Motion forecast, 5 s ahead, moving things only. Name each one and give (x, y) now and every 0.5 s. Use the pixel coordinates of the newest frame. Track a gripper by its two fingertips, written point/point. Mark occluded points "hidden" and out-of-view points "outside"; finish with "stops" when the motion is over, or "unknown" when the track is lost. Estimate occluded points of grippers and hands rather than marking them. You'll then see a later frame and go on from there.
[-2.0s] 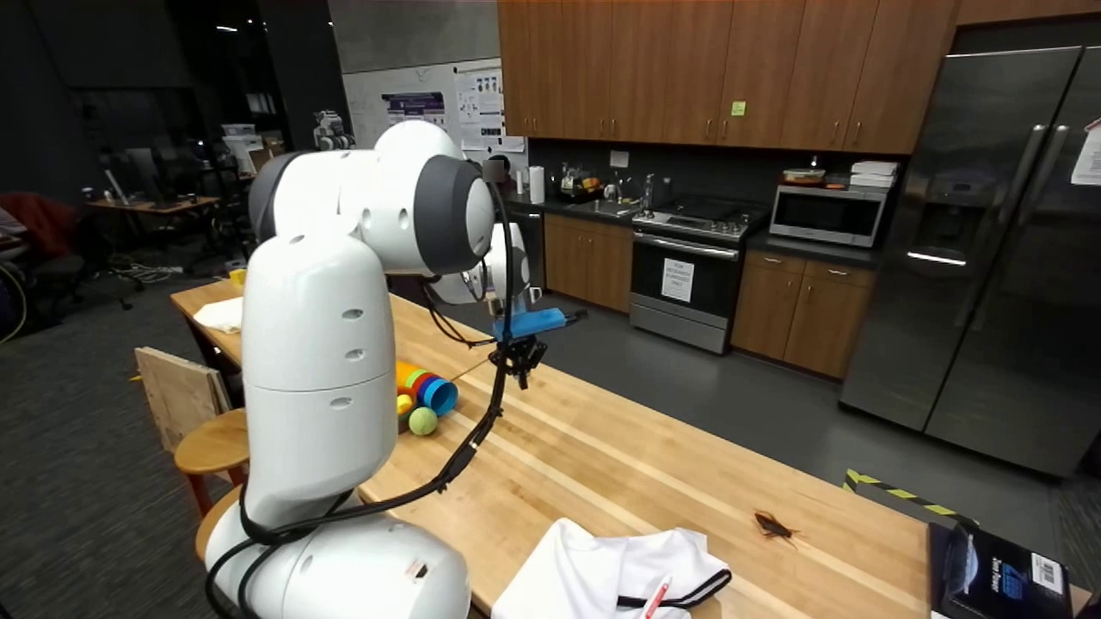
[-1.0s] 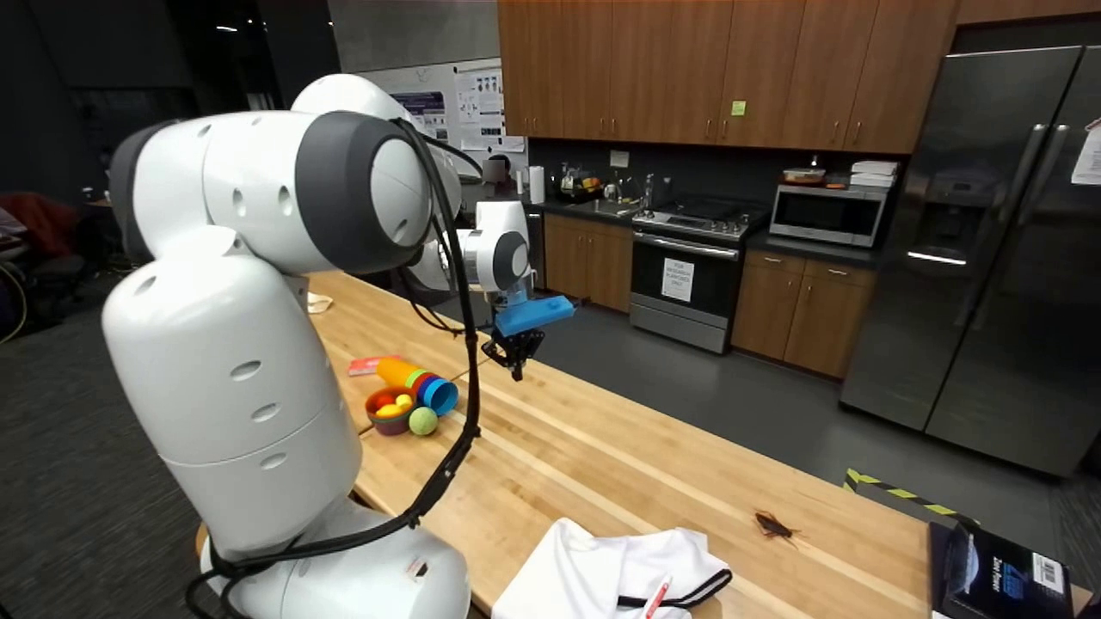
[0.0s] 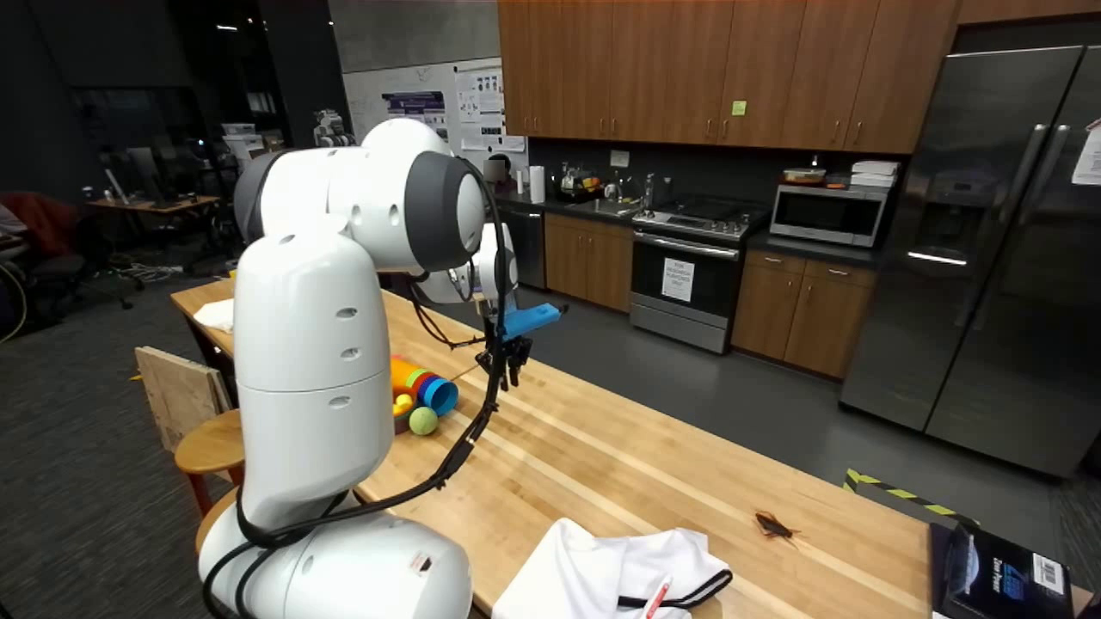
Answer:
stack of colorful cups: (418, 385) (418, 385) (418, 385) (418, 385) (418, 385) (418, 385) (413, 385) (406, 385) (403, 380) (401, 371) (393, 368)
gripper: (515, 386)/(506, 391) (492, 378)/(473, 390) (453, 383)/(438, 392) (451, 381)/(439, 389) (453, 368)/(444, 382) (455, 368)/(446, 383) (433, 381)/(422, 397) (407, 406)/(387, 426) (419, 414)/(393, 437) (427, 407)/(403, 432) (433, 414)/(410, 438)

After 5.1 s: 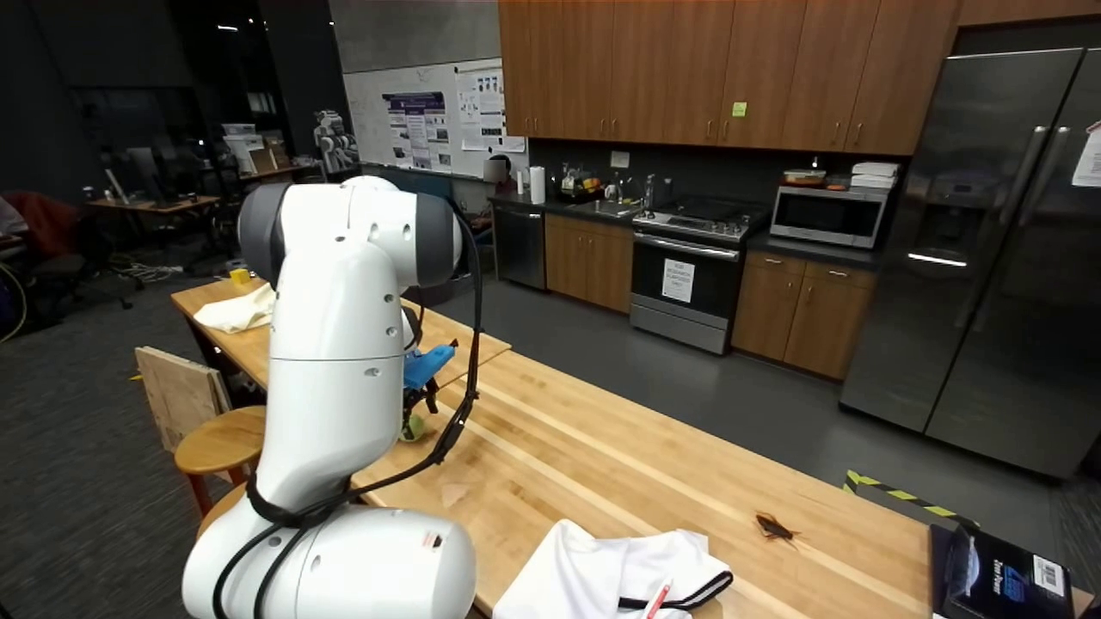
gripper: (435, 412)/(413, 436) (429, 374)/(419, 395) (408, 347)/(412, 365) (393, 348)/(407, 361) (371, 330)/(389, 341) (375, 332)/(393, 346) (389, 342)/(405, 356) (394, 357)/(409, 368) (399, 365)/(412, 373) stops

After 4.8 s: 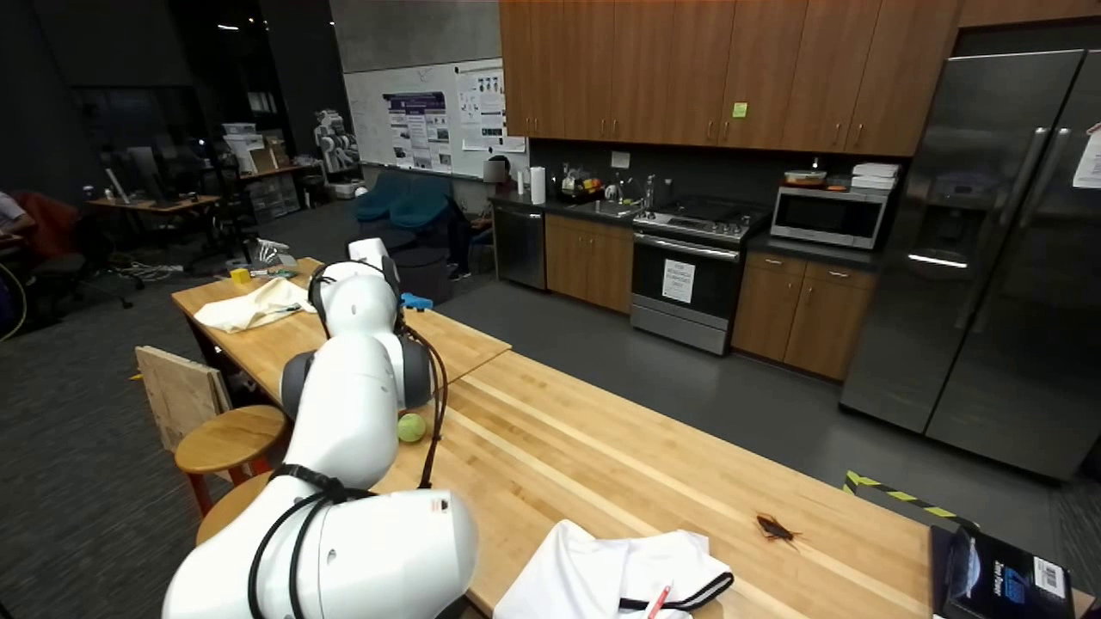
gripper: (402, 368)/(409, 372) (402, 370)/(410, 376) (397, 374)/(408, 381) (401, 376)/(409, 383) (406, 375)/(407, 382) (405, 375)/(402, 381) (401, 376)/(397, 380) (400, 374)/(399, 374) (406, 390)/(405, 390) (408, 400)/(401, 403) (411, 395)/(399, 402)

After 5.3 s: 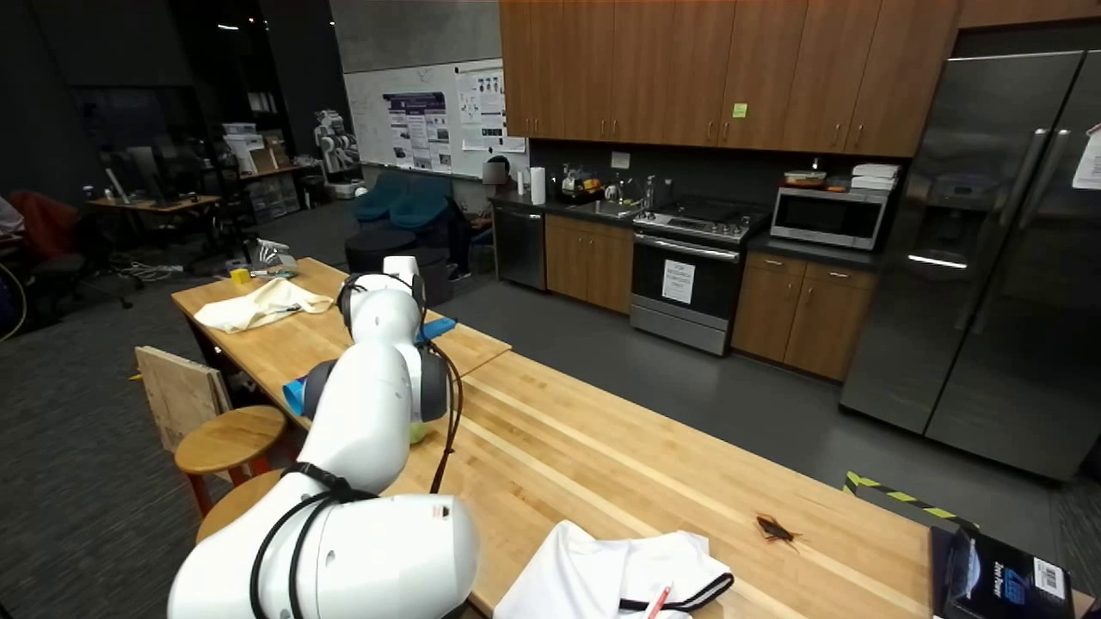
gripper: (422, 377)/(404, 389) (414, 349)/(404, 362) (400, 351)/(404, 362) (398, 344)/(413, 356) (389, 332)/(403, 350) (359, 337)/(376, 356) (340, 350)/(359, 369) (345, 361)/(364, 377) (367, 366)/(385, 378) (381, 364)/(392, 371) (392, 364)/(393, 365)

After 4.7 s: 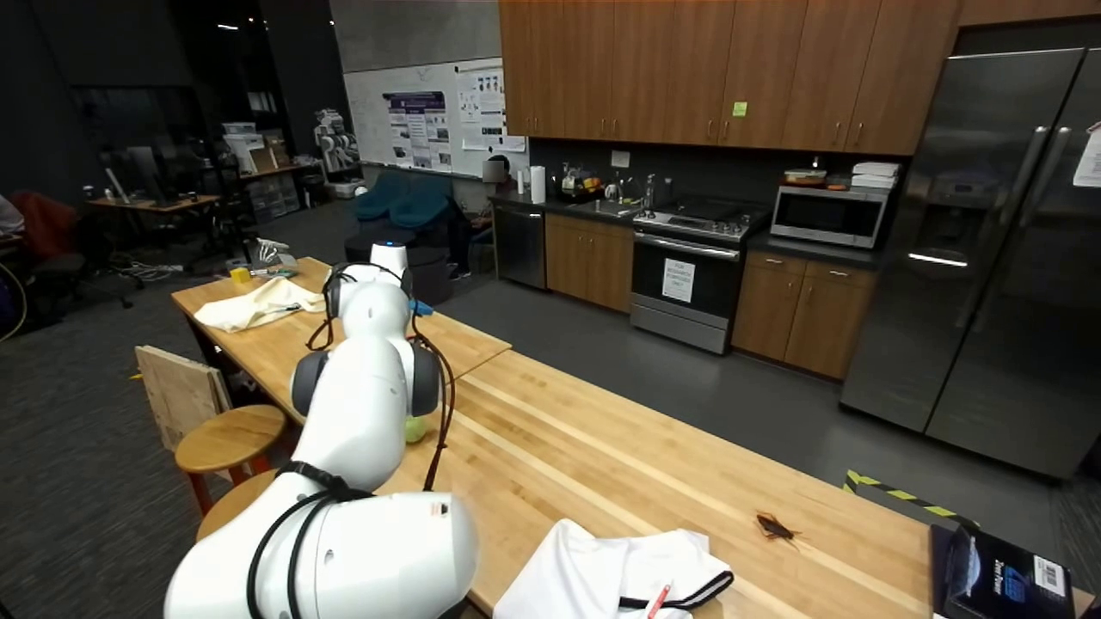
stack of colorful cups: hidden hidden hidden hidden hidden hidden hidden (299, 389) (292, 384) (283, 378) (271, 373)
gripper: (385, 363)/(393, 369) (395, 365)/(395, 365) (402, 372)/(410, 377) (400, 373)/(417, 380) (400, 364)/(418, 371) (393, 349)/(414, 356) (360, 353)/(388, 360) (277, 365)/(311, 374) (270, 367)/(307, 374) (282, 369)/(318, 374) (282, 369)/(318, 374)

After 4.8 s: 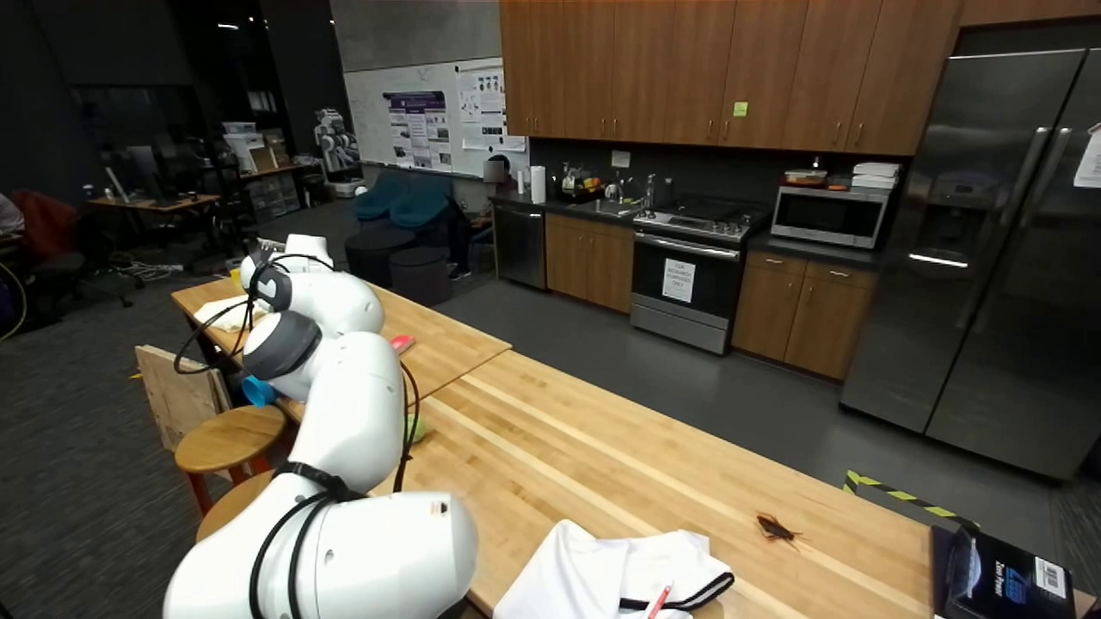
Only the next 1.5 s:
stack of colorful cups: (277, 375) (262, 369) (250, 362) (239, 355)

